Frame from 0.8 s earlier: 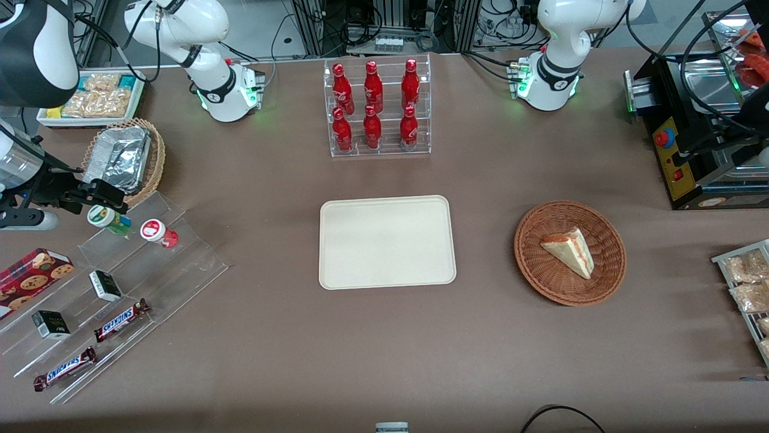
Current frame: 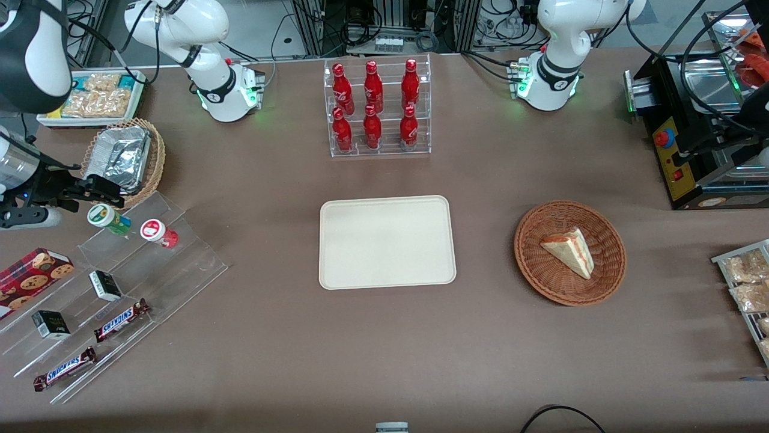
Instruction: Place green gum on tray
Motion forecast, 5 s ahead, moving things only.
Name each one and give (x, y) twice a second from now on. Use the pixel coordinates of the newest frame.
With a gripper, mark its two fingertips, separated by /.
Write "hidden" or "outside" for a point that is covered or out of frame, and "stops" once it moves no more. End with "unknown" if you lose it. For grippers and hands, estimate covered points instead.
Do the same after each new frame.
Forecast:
green gum bottle: (109, 219) (109, 219) (109, 219) (109, 219) (109, 219) (109, 219) (109, 219) (102, 218) (111, 214) (166, 209) (251, 208)
gripper: (80, 208)/(121, 205) (59, 221)/(98, 206) (70, 213)/(109, 197) (74, 222)/(111, 207) (78, 224)/(114, 209) (80, 224)/(116, 210) (90, 224)/(113, 214) (84, 221)/(107, 211) (89, 219)/(113, 207) (149, 214)/(173, 202) (232, 207)/(256, 200)

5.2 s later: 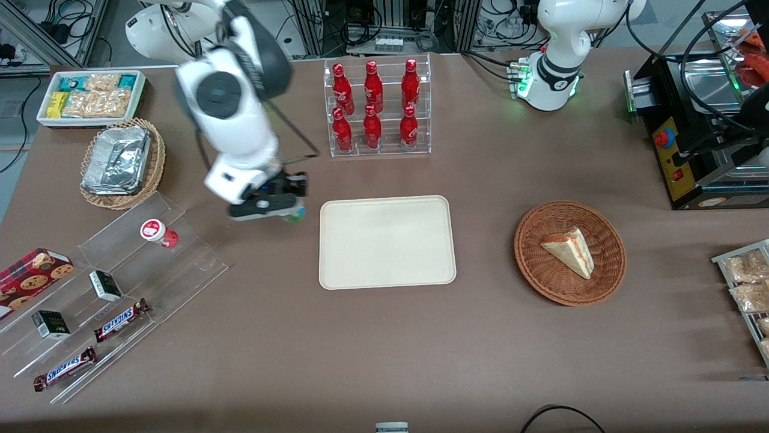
green gum bottle: (290, 209) (346, 223) (364, 229) (380, 235) (381, 236) hidden (381, 236) stops
gripper: (272, 207)/(297, 203) (331, 220)/(353, 220) (357, 231)/(378, 231) (370, 234)/(389, 234) (369, 234)/(391, 233) (365, 237)/(397, 236) (319, 239)/(357, 241) (213, 216)/(255, 218) (119, 195)/(163, 198) (71, 191)/(115, 196) (60, 193)/(106, 194)

